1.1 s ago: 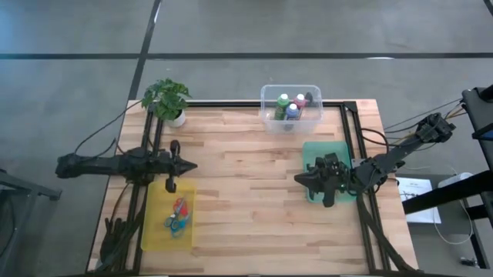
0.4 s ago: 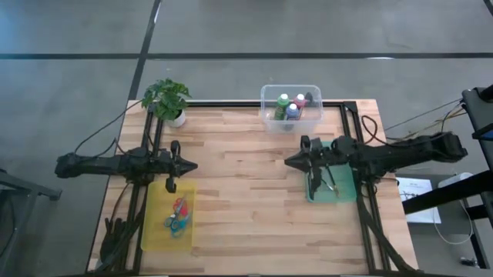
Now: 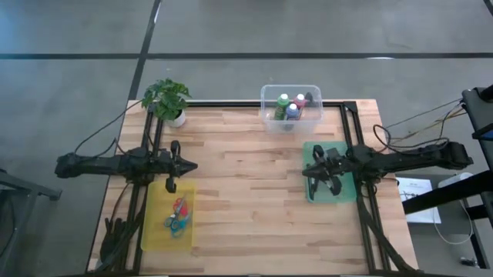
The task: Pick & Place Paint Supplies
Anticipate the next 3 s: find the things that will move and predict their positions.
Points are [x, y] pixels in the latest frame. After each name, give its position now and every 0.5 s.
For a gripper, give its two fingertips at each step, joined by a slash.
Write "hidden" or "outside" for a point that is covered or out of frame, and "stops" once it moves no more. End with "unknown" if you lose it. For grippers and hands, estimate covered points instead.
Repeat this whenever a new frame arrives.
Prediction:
robot's right gripper: [302, 173]/[301, 172] [308, 164]/[308, 163] [313, 160]/[313, 158] stops

